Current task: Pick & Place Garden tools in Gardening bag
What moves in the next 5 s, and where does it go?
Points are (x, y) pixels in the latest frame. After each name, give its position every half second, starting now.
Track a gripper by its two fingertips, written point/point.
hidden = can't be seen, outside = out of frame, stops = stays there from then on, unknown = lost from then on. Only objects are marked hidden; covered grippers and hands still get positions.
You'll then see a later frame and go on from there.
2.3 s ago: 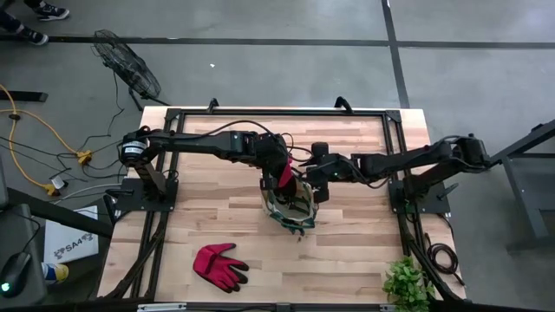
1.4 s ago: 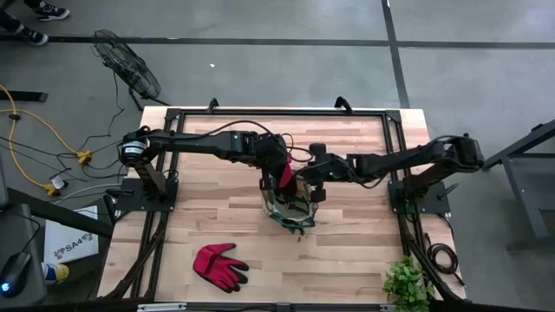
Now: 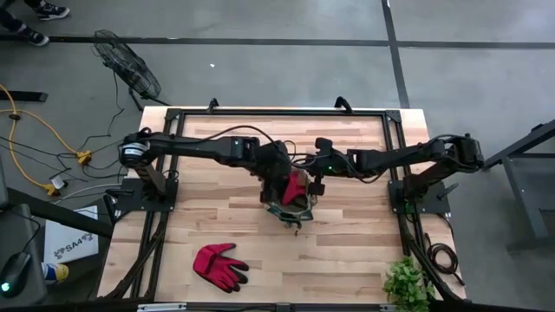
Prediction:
robot's left gripper: (284, 182)/(284, 182) (282, 190)/(282, 190) (282, 183)/(283, 187) (279, 175)/(283, 189) (281, 168)/(284, 180) (286, 185)/(286, 185) (287, 189)/(287, 189) (290, 192)/(290, 192) (289, 188)/(289, 188) (282, 184)/(282, 184) (282, 184)/(282, 184)

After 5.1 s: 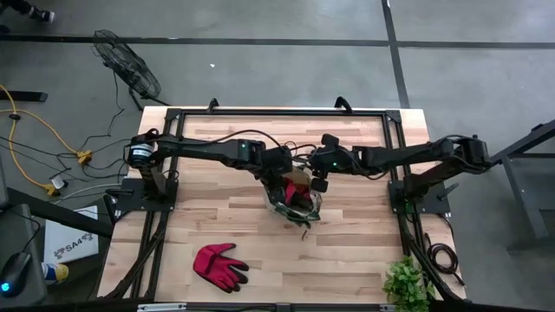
robot's left gripper: (282, 183)/(282, 183) (281, 182)/(281, 182) (280, 177)/(280, 177) (280, 176)/(280, 176) (275, 169)/(275, 169) (252, 168)/(252, 168) (232, 200)/(232, 200) (217, 227)/(217, 227) (206, 243)/(206, 243) (201, 255)/(206, 263) (201, 261)/(216, 272)
robot's right gripper: (304, 165)/(306, 159) (317, 165)/(319, 158) (334, 176)/(335, 171) stops

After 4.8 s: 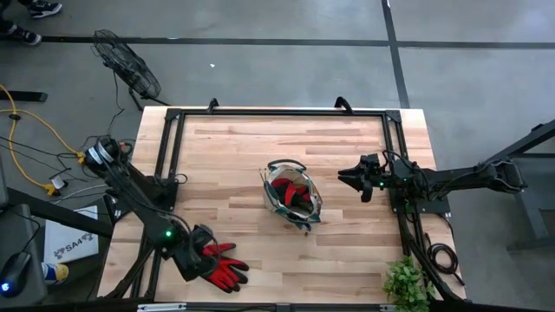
red and black glove: (220, 267) (220, 267) (220, 267) (219, 267) (218, 267) (218, 267) (236, 264) (255, 255) (270, 216) (288, 184) (297, 181)
robot's left gripper: (200, 255)/(212, 266) (202, 264)/(218, 272) (198, 257)/(216, 265) (200, 259)/(210, 263) (201, 261)/(207, 263) (208, 263)/(208, 263) (226, 261)/(226, 261) (246, 257)/(246, 257) (255, 213)/(255, 213) (276, 168)/(276, 168) (284, 167)/(284, 167)

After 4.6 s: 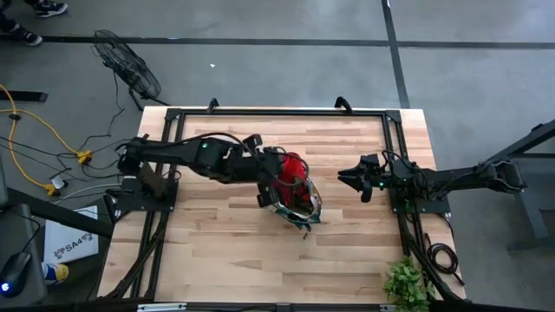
green and beige gardening bag: (292, 196) (292, 196) (294, 199) (296, 206) (295, 202) (294, 208) (293, 208) (292, 205) (292, 201) (291, 198) (290, 195)
red and black glove: (291, 179) (298, 181) (297, 185) (296, 192) (296, 193) (294, 201) (292, 203) (292, 199) (293, 196) stops
robot's left gripper: (279, 166)/(279, 166) (285, 168)/(285, 168) (284, 172)/(284, 172) (280, 180)/(280, 180) (276, 182)/(276, 182) (277, 198)/(277, 198) stops

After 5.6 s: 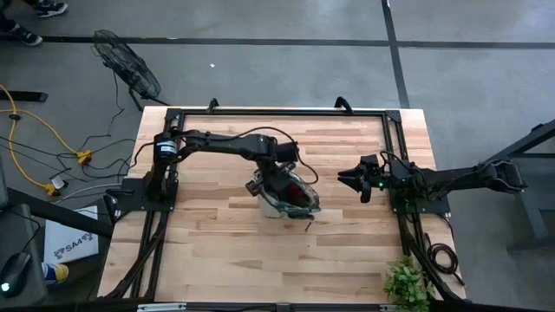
green and beige gardening bag: (289, 192) (291, 183) (294, 175) (296, 172) stops
red and black glove: (292, 190) (292, 179) (292, 169) (293, 164) stops
robot's left gripper: (276, 188)/(275, 189) (276, 175)/(276, 176) (278, 174)/(278, 175) (279, 171)/(280, 175) (278, 163)/(281, 173) (278, 160)/(281, 171) (278, 156)/(281, 167) (284, 146)/(285, 159) (268, 141)/(268, 155) (239, 152)/(240, 165) (227, 158)/(226, 171)

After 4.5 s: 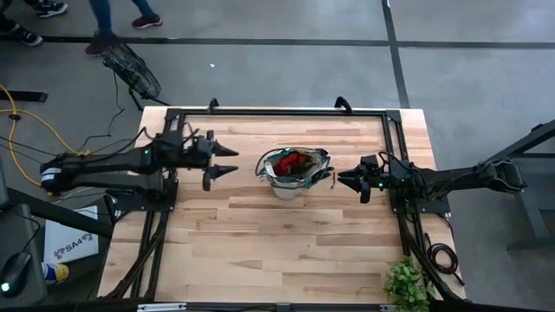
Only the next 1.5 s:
robot's left gripper: (239, 152)/(240, 165) (227, 158)/(226, 171) (223, 165)/(221, 177) (220, 173)/(218, 185)

